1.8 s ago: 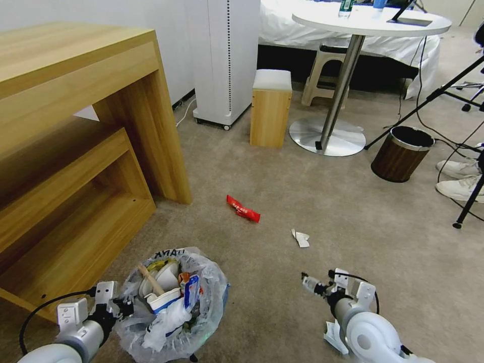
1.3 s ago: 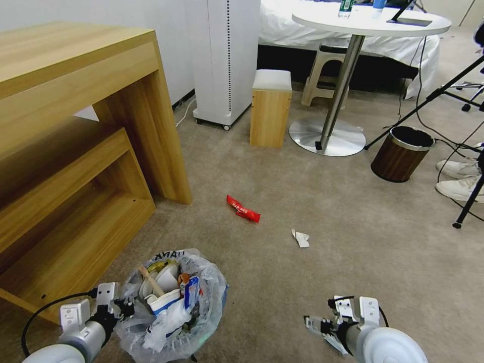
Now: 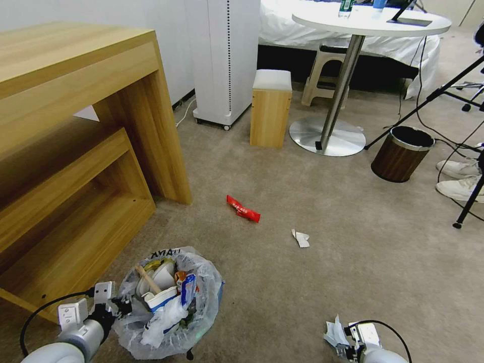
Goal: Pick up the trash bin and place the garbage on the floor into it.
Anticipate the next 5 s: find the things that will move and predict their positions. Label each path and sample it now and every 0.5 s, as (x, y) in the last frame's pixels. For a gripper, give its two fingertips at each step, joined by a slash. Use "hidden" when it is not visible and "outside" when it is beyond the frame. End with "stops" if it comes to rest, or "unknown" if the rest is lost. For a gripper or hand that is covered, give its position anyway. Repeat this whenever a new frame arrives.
light blue face mask: (337, 335) (337, 335) (337, 334) (338, 332) (327, 321) (275, 276) (222, 231) (189, 244) (175, 267) (178, 275) (174, 277)
robot's right gripper: (368, 344)/(339, 346) (357, 338)/(332, 342) (351, 341)/(335, 344) (349, 342)/(343, 343) (339, 327)/(339, 327) (290, 231)/(290, 231) (227, 216)/(227, 216) (181, 251)/(181, 251) (180, 277)/(180, 277) (187, 280)/(186, 280) (186, 271)/(169, 281)

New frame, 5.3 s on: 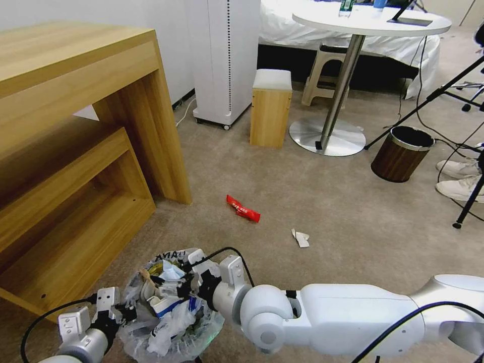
blue trash bin with plastic liner: (172, 306) (174, 297) (177, 287) (179, 290) (179, 292) (176, 291) stops
light blue face mask: (173, 277) (172, 269) (173, 259) (175, 262) (176, 265) (173, 263) stops
white paper scrap: (301, 238) (301, 238) (301, 238) (301, 238) (301, 238) (301, 239) (301, 245) (304, 253) (308, 272) (312, 293) (316, 309)
red chopstick wrapper: (244, 209) (244, 209) (244, 209) (244, 209) (244, 209) (243, 210) (242, 215) (244, 222) (244, 237) (244, 254) (244, 266)
robot's left gripper: (139, 294)/(139, 294) (137, 286)/(137, 286) (138, 277)/(139, 277) (141, 278)/(141, 278) (140, 280)/(141, 280) stops
robot's right gripper: (179, 259)/(150, 276) (236, 167)/(208, 175) (362, 153)/(332, 146) (383, 186)/(350, 178) (400, 203)/(361, 196) (395, 205)/(358, 199) (396, 207)/(358, 201) (394, 206)/(359, 200) (394, 205)/(360, 200) (389, 206)/(355, 201) (374, 214)/(340, 209)

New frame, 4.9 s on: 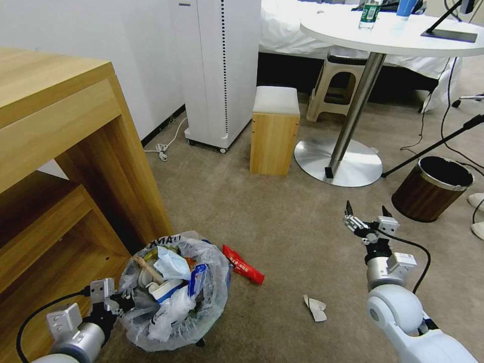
blue trash bin with plastic liner: (175, 291) (175, 294) (174, 296) stops
light blue face mask: (172, 264) (172, 268) (171, 269) stops
white paper scrap: (315, 309) (316, 309) (316, 309) (316, 309) (316, 309) (316, 309) (316, 309) (314, 308) (313, 306) (309, 296) (275, 254)
robot's left gripper: (137, 281)/(137, 281) (137, 284)/(137, 284) (136, 285)/(137, 285) (136, 286)/(136, 286) stops
robot's right gripper: (382, 208)/(347, 203) (338, 255)/(309, 249) (331, 272)/(302, 274) (341, 294)/(313, 303) (348, 312)/(322, 324) (338, 309)/(314, 321) (335, 309)/(311, 319) (327, 308)/(310, 316) (329, 308)/(322, 311) (322, 305)/(322, 305) (283, 252)/(282, 252)

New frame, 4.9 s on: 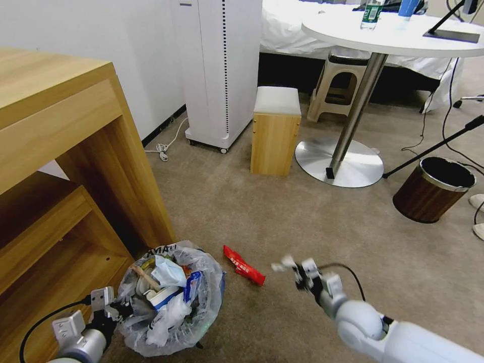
white paper scrap: (284, 265) (237, 209) (172, 245) (160, 273) (165, 279) (166, 280) (168, 280) stops
robot's right gripper: (294, 267)/(294, 267) (221, 210)/(221, 210) (164, 251)/(164, 251) (163, 276)/(162, 276) (179, 281)/(179, 281) (179, 278)/(169, 284) (186, 269)/(158, 288) (170, 254)/(135, 279) (178, 226)/(144, 246) (177, 235)/(143, 255) (197, 207)/(164, 220)

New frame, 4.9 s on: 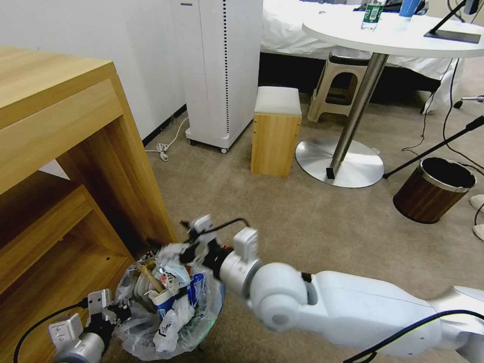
red chopstick wrapper: (244, 266) (244, 266) (244, 266) (244, 266) (244, 266) (244, 266) (245, 266) (248, 264) (250, 249) (205, 222) (168, 226)
robot's left gripper: (132, 291)/(132, 291) (131, 290)/(131, 290) (132, 290)/(132, 290) (136, 292)/(136, 292) (138, 290)/(138, 290) (139, 291)/(139, 291) (141, 290)/(141, 290) (142, 290)/(143, 290) (139, 291)/(139, 291) (137, 290)/(137, 290) (136, 287)/(137, 287)
robot's right gripper: (183, 224)/(149, 241) (248, 189)/(221, 196) (282, 236)/(257, 241) (288, 261)/(265, 269) (272, 262)/(251, 273) (264, 264)/(245, 276) (254, 267)/(243, 275) (253, 272)/(253, 273) (261, 251)/(261, 251) (220, 221)/(220, 221) (167, 241)/(167, 242)

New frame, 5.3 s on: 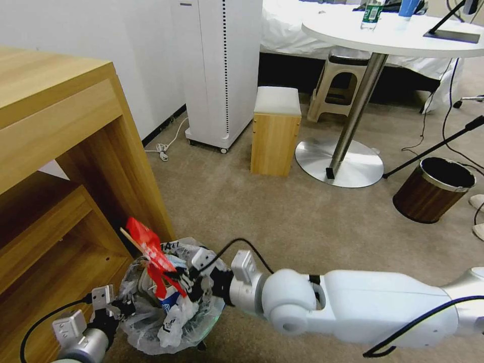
blue trash bin with plastic liner: (174, 297) (173, 299) (173, 299) (173, 300) (173, 301) (174, 301) (172, 302) (165, 304) (153, 309) (155, 306) (157, 299)
light blue face mask: (175, 269) (178, 271) (178, 271) (178, 271) (177, 273) (178, 272) (176, 272) (170, 274) (159, 281) (160, 279) (163, 274)
white paper scrap: (172, 279) (174, 281) (176, 281) (176, 281) (175, 282) (175, 282) (173, 281) (168, 283) (157, 288) (157, 286) (160, 280)
red chopstick wrapper: (154, 259) (168, 278) (167, 278) (168, 279) (169, 281) (168, 281) (166, 280) (161, 280) (150, 284) (150, 281) (155, 272)
robot's left gripper: (136, 286)/(136, 286) (136, 286)/(136, 286) (137, 287)/(137, 287) (137, 288)/(137, 288) (134, 290)/(135, 290) (134, 289)/(134, 289) (133, 290)/(133, 290) (128, 288)/(128, 288) (118, 300)/(118, 300) (119, 305)/(119, 305) (116, 288)/(126, 286)
robot's right gripper: (168, 273)/(168, 273) (179, 291)/(178, 291) (185, 293)/(184, 294) (182, 283)/(167, 302) (177, 262)/(148, 294) (210, 150)/(177, 167) (335, 102)/(303, 100) (386, 116)/(356, 113) (386, 123)/(356, 119) (379, 132)/(350, 129) (378, 134)/(350, 132)

